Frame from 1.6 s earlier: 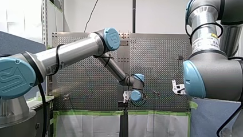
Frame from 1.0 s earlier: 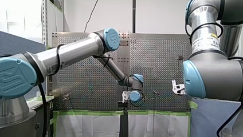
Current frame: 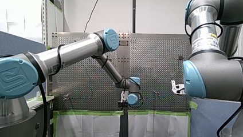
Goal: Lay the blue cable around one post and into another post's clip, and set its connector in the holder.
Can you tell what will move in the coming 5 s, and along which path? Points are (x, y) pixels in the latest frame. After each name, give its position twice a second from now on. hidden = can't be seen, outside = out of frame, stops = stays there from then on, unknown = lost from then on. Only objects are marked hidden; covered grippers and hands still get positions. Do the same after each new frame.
robot's left gripper: (139, 96) (137, 93) (138, 92) (140, 92) (140, 93) (142, 95) (144, 97) (145, 99) (142, 97) (141, 99) (138, 99)

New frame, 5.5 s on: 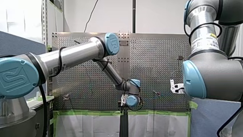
robot's left gripper: (139, 100) (140, 99) (141, 99) (142, 98) (143, 99) (145, 99) (144, 97) (144, 98) (143, 98) (145, 97) (145, 95)

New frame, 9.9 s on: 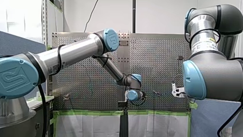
robot's left gripper: (144, 96) (138, 95) (141, 97) (142, 98) (142, 97) (139, 94) (137, 93) (136, 93) stops

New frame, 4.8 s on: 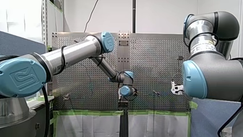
robot's left gripper: (136, 92) (134, 91) (132, 91) (131, 91) (131, 92) (136, 98) (148, 96) (155, 94) (155, 92) (153, 93) (153, 93)
robot's right gripper: (176, 87) (176, 88) (178, 87) (181, 87) (183, 87) (181, 89) (177, 90) stops

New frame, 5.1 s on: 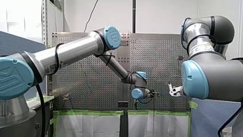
robot's left gripper: (153, 93) (154, 94) (151, 95) (148, 87) (140, 78) (135, 75) (132, 70) (128, 65) (123, 59) (119, 53) (115, 54)

